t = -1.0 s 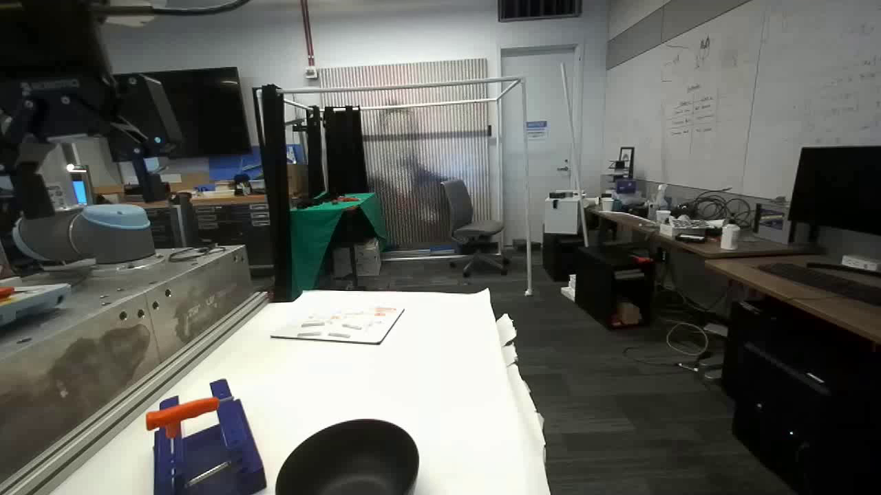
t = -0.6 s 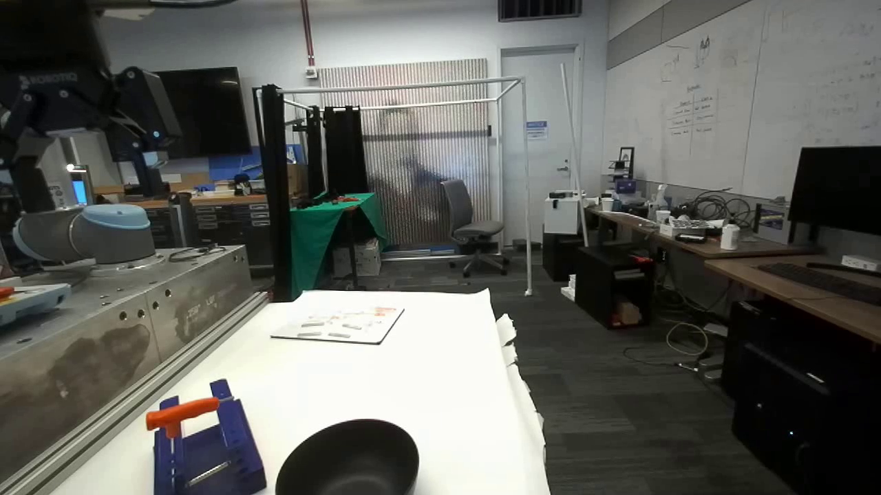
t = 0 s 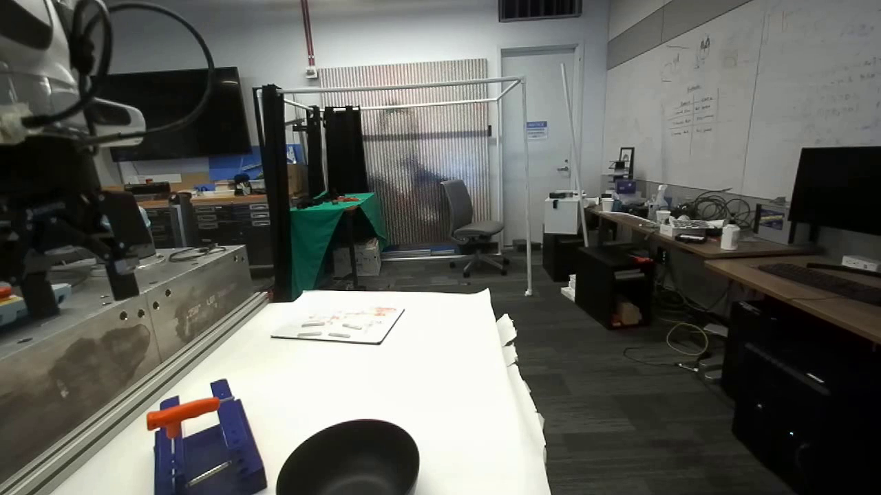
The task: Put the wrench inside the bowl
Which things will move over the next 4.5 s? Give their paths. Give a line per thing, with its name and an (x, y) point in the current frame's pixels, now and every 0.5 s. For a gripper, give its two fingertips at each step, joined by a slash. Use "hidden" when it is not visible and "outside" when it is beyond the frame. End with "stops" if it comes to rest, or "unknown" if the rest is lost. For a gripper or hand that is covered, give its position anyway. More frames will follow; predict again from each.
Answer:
orange T-handle hex wrench: (179, 426) (179, 426) (179, 426) (168, 401) (156, 376) (151, 352) (233, 354) (299, 398) (325, 427) (333, 441)
gripper: (129, 298)/(53, 316) (208, 352)/(152, 357) (226, 404)/(173, 404) (193, 429)/(160, 429) (175, 419)/(161, 419) (148, 345)/(132, 348) (220, 331)/(206, 337) (312, 393)/(298, 399) (325, 429)/(309, 438) (331, 394)/(286, 414)

